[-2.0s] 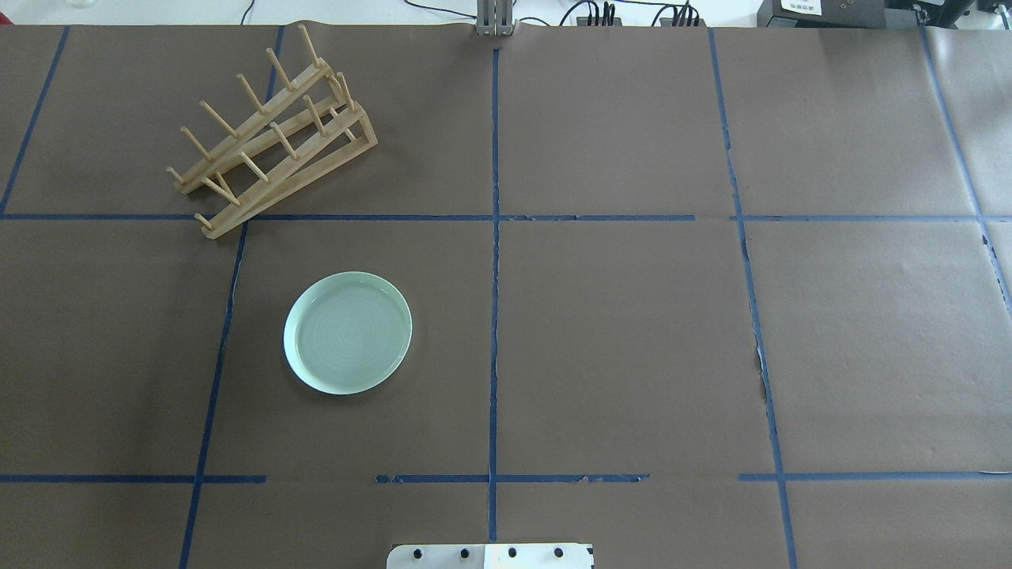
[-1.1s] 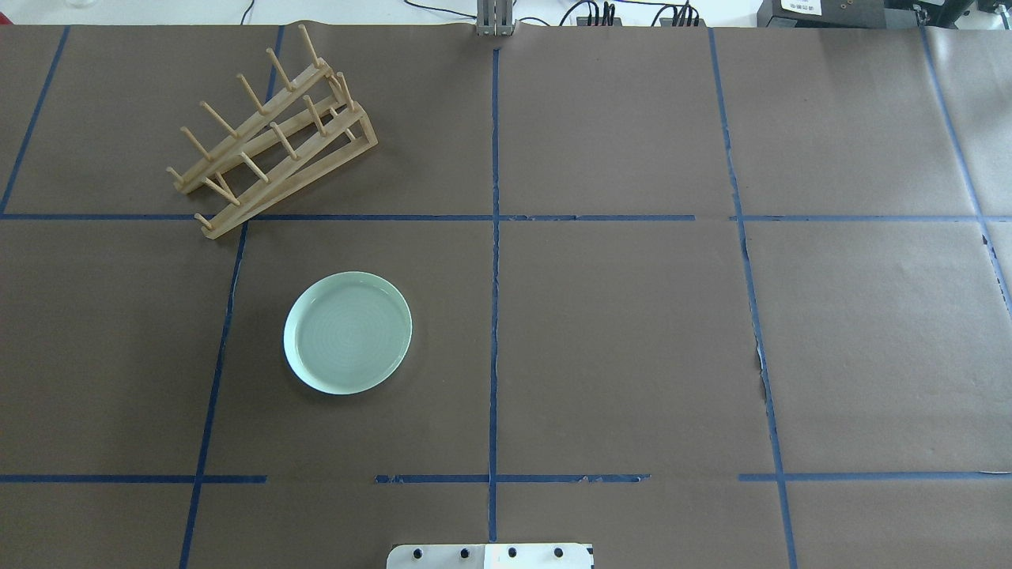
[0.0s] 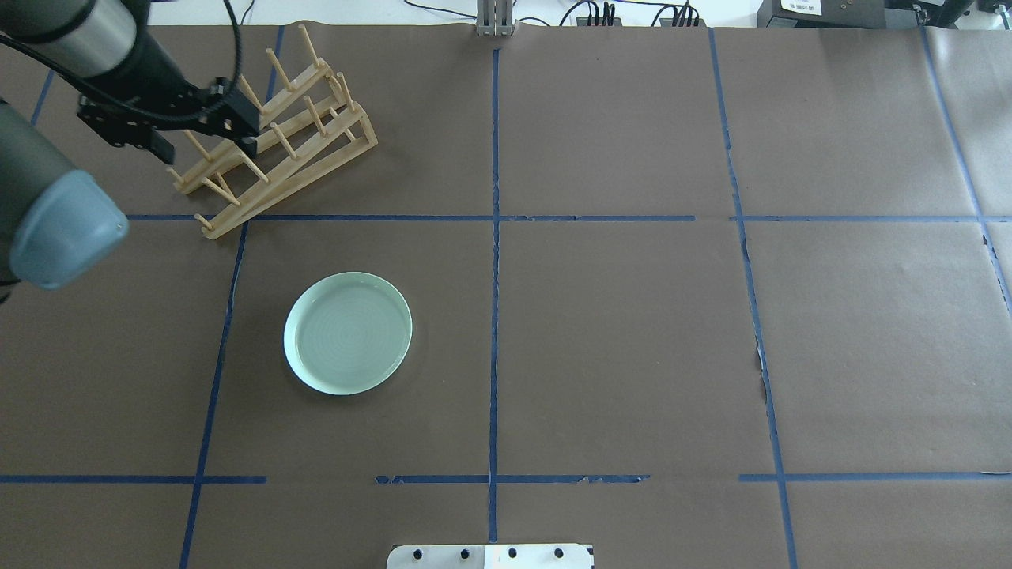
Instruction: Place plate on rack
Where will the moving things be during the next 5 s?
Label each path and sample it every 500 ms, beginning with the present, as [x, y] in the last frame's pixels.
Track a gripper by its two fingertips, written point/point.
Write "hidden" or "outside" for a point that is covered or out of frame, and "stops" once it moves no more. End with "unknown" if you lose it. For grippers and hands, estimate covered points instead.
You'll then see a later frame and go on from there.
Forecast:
pale green plate: [348, 332] [348, 332] [348, 332] [348, 332] [348, 332] [347, 334] [346, 339] [345, 340] [297, 298] [228, 203] [177, 127]
black robot gripper: [171, 158]/[253, 152] [308, 247]/[384, 237] [368, 308]/[433, 296] [375, 323]/[431, 311] [379, 327]/[423, 316] [382, 326]/[414, 318] [385, 325]/[405, 318] [384, 321]/[399, 315] [334, 266]/[348, 261] [257, 159]/[271, 156] [196, 80]/[210, 76]

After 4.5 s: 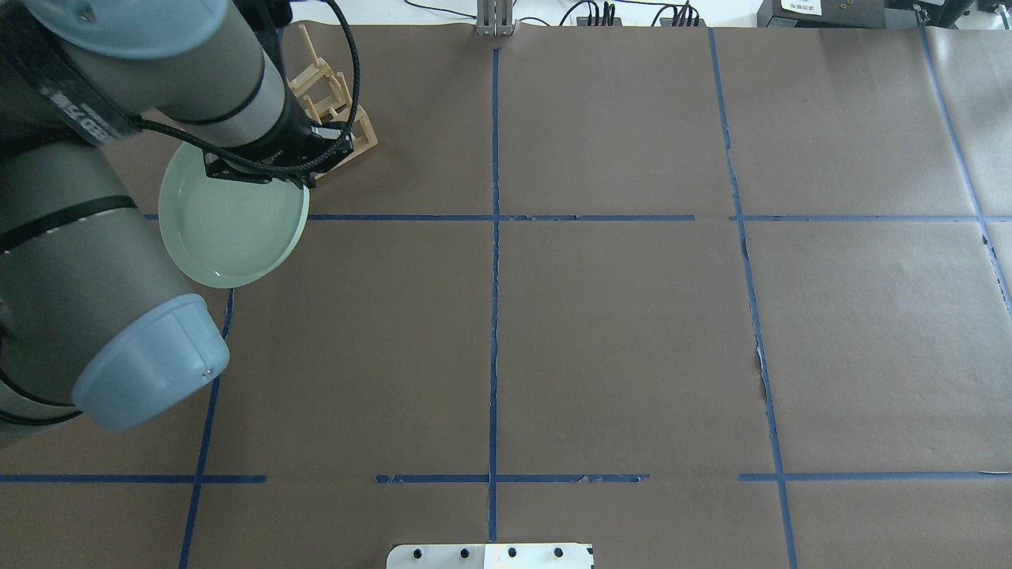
pale green plate: [232, 210] [181, 129] [145, 108] [142, 100] [154, 82] [191, 53] [241, 24] [274, 6] [280, 2] [283, 3] [289, 16]
black robot gripper: [263, 168]/[277, 164] [199, 81]/[213, 78] [164, 63]/[180, 58] [142, 65]/[159, 58] [134, 56]/[151, 47] [158, 34]/[173, 26] [207, 11]/[220, 9] [241, 0]/[253, 0] [251, 0]/[263, 0] [255, 0]/[268, 0] [265, 0]/[277, 0]

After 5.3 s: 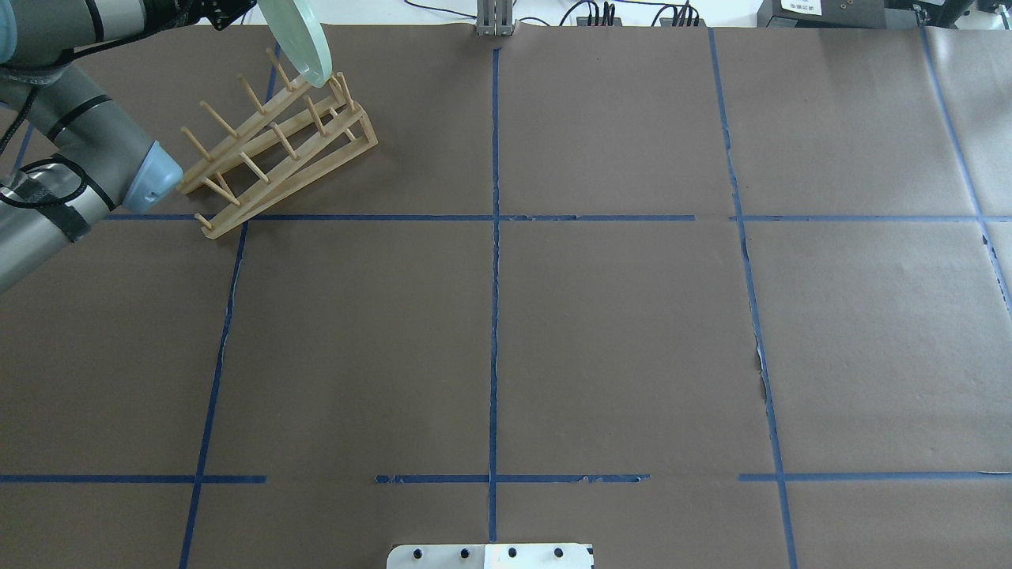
pale green plate: [293, 24] [303, 46] [302, 56] [306, 59] stops
black robot gripper: [270, 0]/[283, 0] [285, 8]/[298, 1] [286, 16]/[300, 9] [287, 33]/[303, 6] [279, 45]/[292, 2] [214, 40]/[226, 4] [144, 44]/[175, 11] outside outside outside outside

